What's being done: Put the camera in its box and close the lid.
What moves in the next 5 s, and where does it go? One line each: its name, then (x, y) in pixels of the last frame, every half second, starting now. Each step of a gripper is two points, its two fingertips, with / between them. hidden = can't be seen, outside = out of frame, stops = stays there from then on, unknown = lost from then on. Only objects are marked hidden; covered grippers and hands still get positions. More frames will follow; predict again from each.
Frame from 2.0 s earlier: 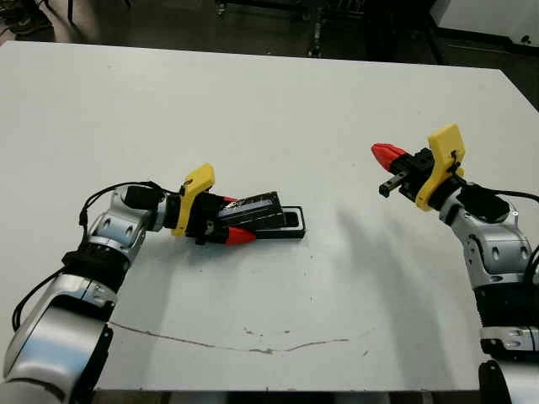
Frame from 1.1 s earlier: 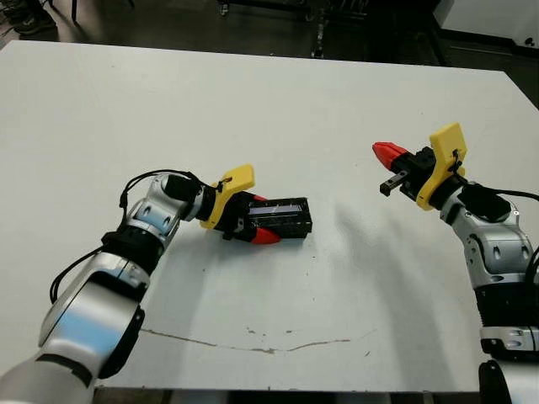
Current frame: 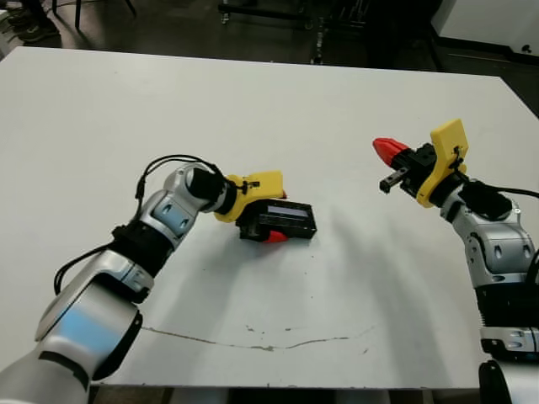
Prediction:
left gripper: (287, 198)/(289, 238) (292, 188)/(293, 238) (287, 188)/(288, 238) (260, 196)/(260, 245) (233, 204)/(231, 251) (193, 195)/(195, 243) (169, 144)/(183, 198) (208, 113)/(226, 173) (254, 140)/(262, 198) (265, 139)/(263, 197) (272, 154)/(264, 209)

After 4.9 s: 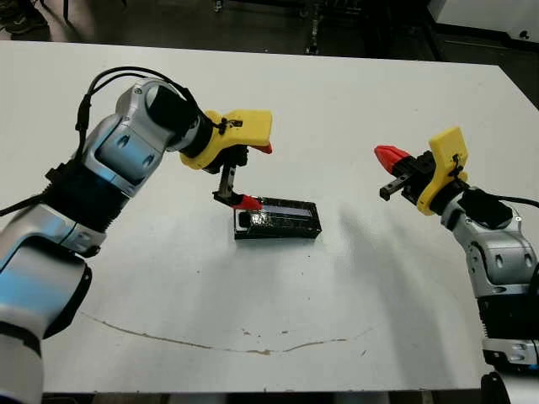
left gripper: (272, 152)/(263, 207) (269, 160)/(268, 214) (269, 164)/(270, 219) (271, 167)/(270, 221) (270, 174)/(271, 227) (268, 181)/(272, 233) (267, 186)/(272, 237) (266, 187)/(270, 238) (265, 189)/(269, 239) (261, 191)/(268, 240) (257, 192)/(267, 240)

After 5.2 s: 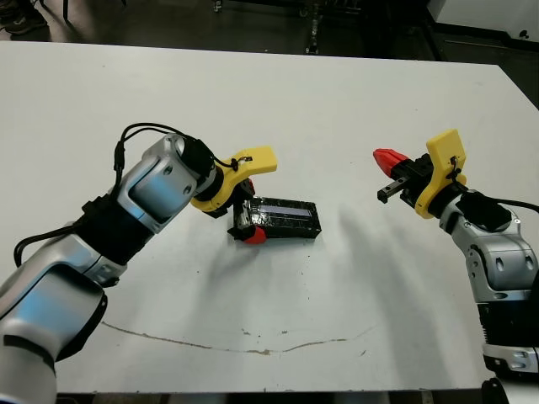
black box lid: (285, 218) (285, 218) (285, 218) (285, 218) (285, 218) (283, 217) (279, 216) (277, 213) (274, 206) (258, 190) (261, 191)
left gripper: (255, 193)/(266, 241) (258, 194)/(267, 238) (262, 196)/(270, 234) (263, 199)/(271, 235) (263, 199)/(271, 235) (259, 199)/(268, 235) (255, 199)/(263, 235) (252, 196)/(261, 232) (249, 190)/(258, 226) (233, 179)/(240, 213) (237, 182)/(245, 215)

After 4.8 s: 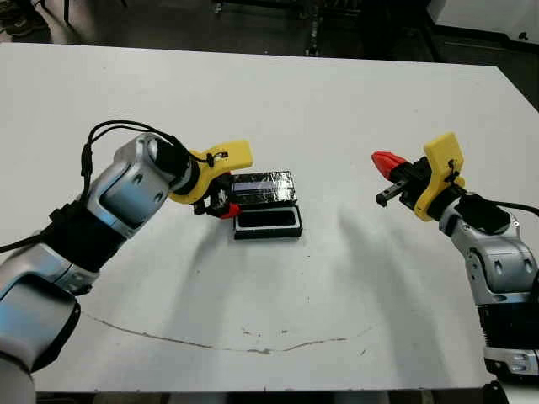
black box lid: (259, 190) (264, 191) (263, 174) (252, 189) (242, 200) (239, 212) (247, 213) (257, 214) (267, 215) (272, 217) (274, 218)
left gripper: (235, 179)/(241, 213) (239, 186)/(250, 219) (236, 170)/(248, 204) (227, 183)/(235, 217) (218, 193)/(227, 227) (215, 205)/(224, 239) (223, 207)/(233, 242) (232, 205)/(240, 241) (239, 204)/(246, 241) (246, 204)/(251, 240) (251, 203)/(253, 241)

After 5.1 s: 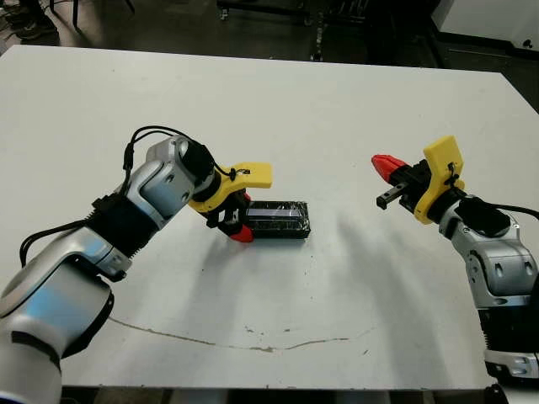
black box lid: (274, 219) (269, 219) (264, 220) (262, 220) (266, 220) stops
left gripper: (251, 203)/(253, 241) (254, 191)/(249, 242) (246, 189)/(243, 242) (206, 199)/(208, 250) (170, 157)/(189, 196) (195, 126)/(216, 151) (271, 153)/(275, 160) (284, 201)/(287, 205) (281, 204)/(285, 208) (233, 162)/(237, 165) (143, 105)/(149, 108)
right gripper: (371, 159)/(374, 155) (371, 159)/(375, 155) (371, 159)/(375, 155) (373, 157)/(376, 153) (372, 158)/(375, 153) (372, 159)/(375, 155) (372, 159)/(376, 155) (372, 160)/(376, 156) (371, 161)/(375, 157) (374, 155)/(378, 151) (385, 141)/(389, 138)

